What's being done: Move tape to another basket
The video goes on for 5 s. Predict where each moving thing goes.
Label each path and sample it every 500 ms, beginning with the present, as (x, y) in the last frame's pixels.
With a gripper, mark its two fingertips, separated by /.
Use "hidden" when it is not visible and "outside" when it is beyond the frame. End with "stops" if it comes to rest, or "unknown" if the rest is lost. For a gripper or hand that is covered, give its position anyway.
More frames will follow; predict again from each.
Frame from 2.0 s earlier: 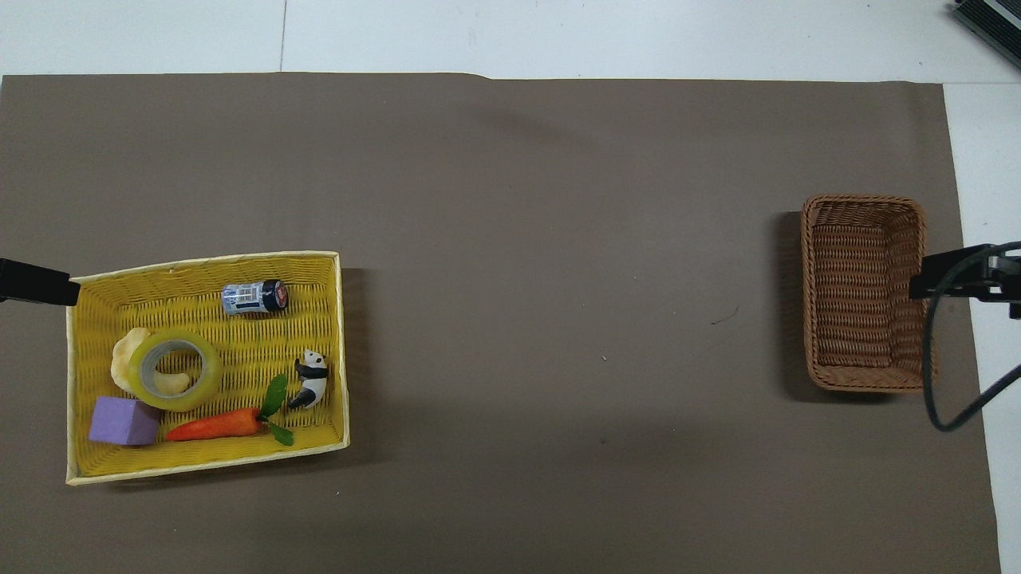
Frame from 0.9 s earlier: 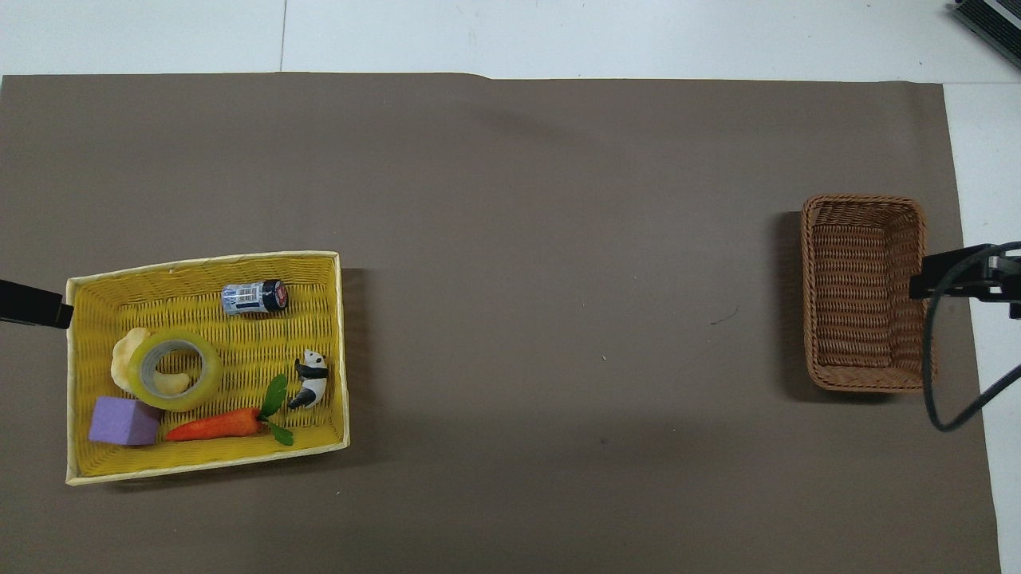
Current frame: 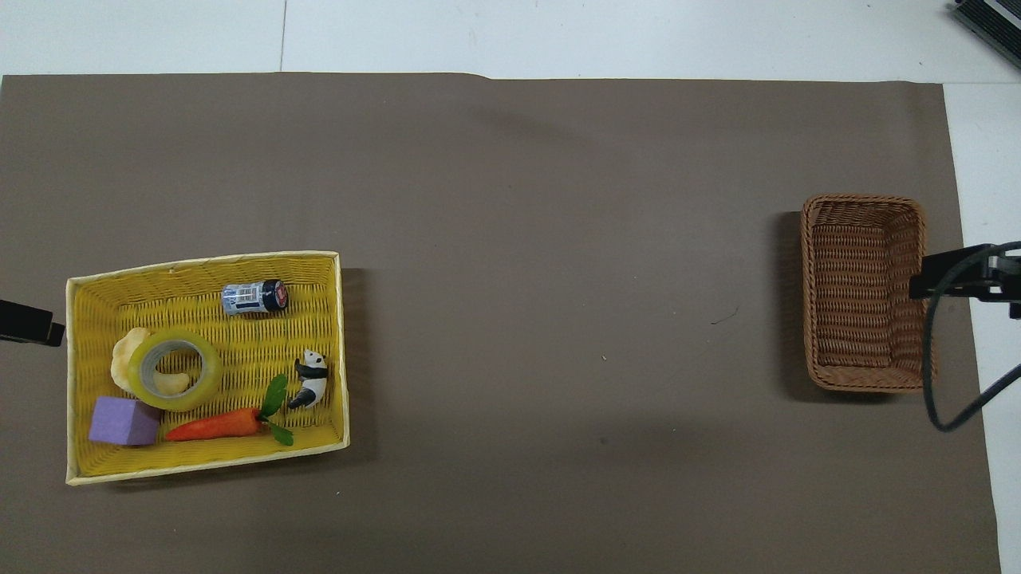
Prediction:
yellow tape roll: (174, 370) (174, 370) (175, 372) (183, 376) (214, 349) (257, 327) (319, 320) (393, 350) (429, 385) (460, 416) (497, 378)
left gripper: (62, 335)/(56, 332) (115, 338)/(109, 330) (162, 364)/(139, 358) (161, 369)/(145, 369) (192, 339)/(176, 339) (234, 316)/(218, 315) (290, 311)/(275, 309) (366, 340)/(349, 338) (403, 373)/(386, 368) (436, 401)/(416, 394) (472, 367)/(450, 366)
right gripper: (911, 285)/(924, 281) (911, 285)/(924, 281) (911, 285)/(924, 281) (911, 285)/(924, 281) (911, 285)/(924, 281) (911, 285)/(924, 281) (911, 285)/(924, 281) (911, 285)/(924, 281) (910, 287)/(923, 282) (877, 298)/(890, 292) (739, 319)/(753, 315)

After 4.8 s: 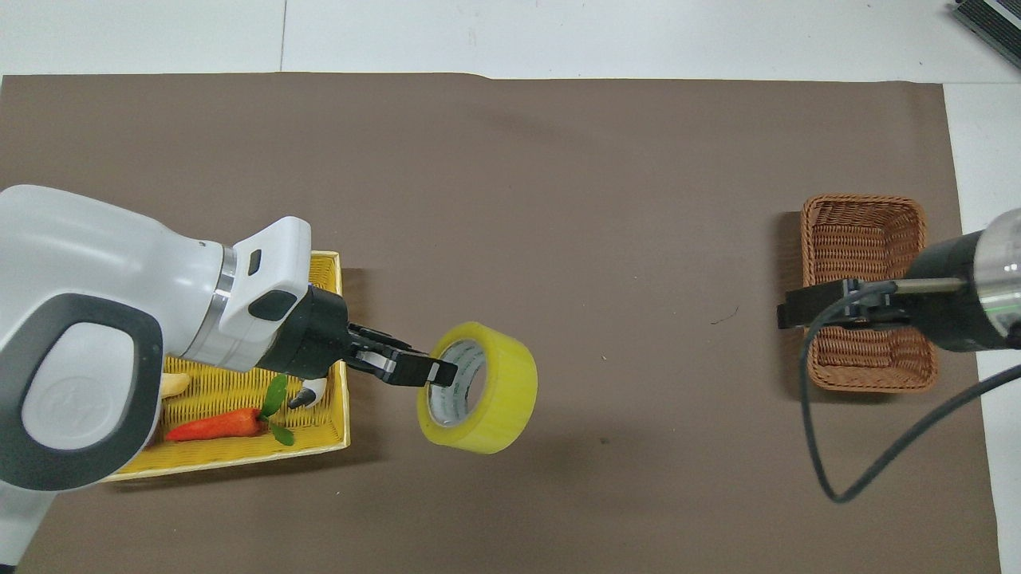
yellow tape roll: (477, 387) (538, 360) (576, 379) (589, 375) (610, 368) (693, 348) (847, 316) (908, 263) (893, 250) (875, 266) (860, 284)
left gripper: (453, 375)/(432, 373) (509, 351)/(487, 353) (549, 370)/(526, 373) (555, 366)/(533, 368) (557, 362)/(534, 363) (515, 358)/(482, 355) (374, 326)/(348, 322) (268, 284)/(252, 278) (181, 240)/(168, 237) (130, 252)/(118, 245) (108, 263)/(96, 253)
right gripper: (779, 316)/(791, 311) (660, 327)/(676, 322) (582, 321)/(613, 332) (576, 334)/(607, 342) (578, 342)/(610, 348) (645, 329)/(673, 333) (794, 316)/(822, 314) (856, 285)/(887, 276) (851, 282)/(878, 267) (845, 300)/(866, 282) (833, 322)/(857, 299)

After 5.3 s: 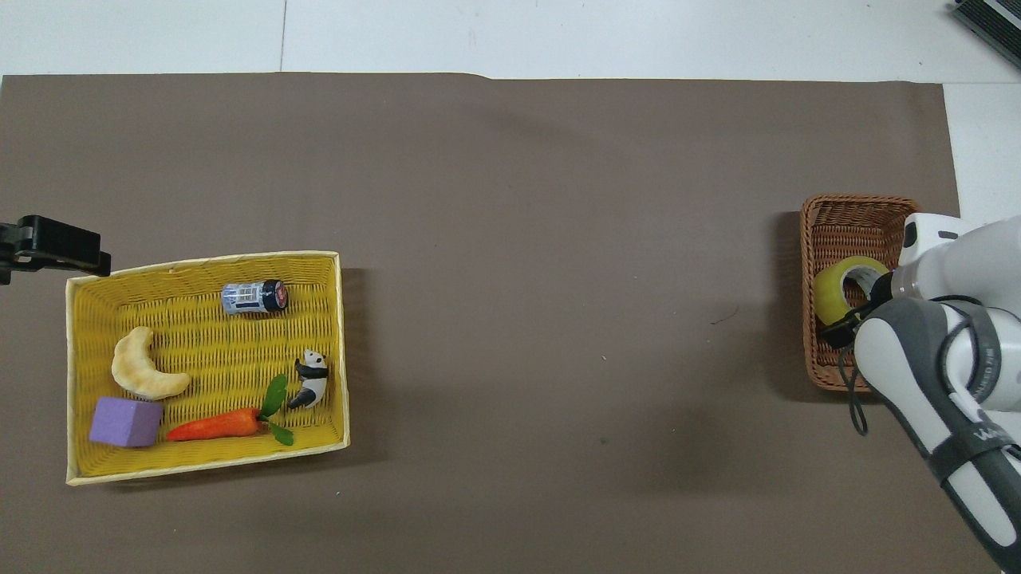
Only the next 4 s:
right gripper: (823, 335)/(853, 306) (834, 304)/(860, 303) (844, 268)/(860, 272) (919, 278)/(934, 273) (924, 297)/(939, 291) (935, 287)/(949, 281) stops

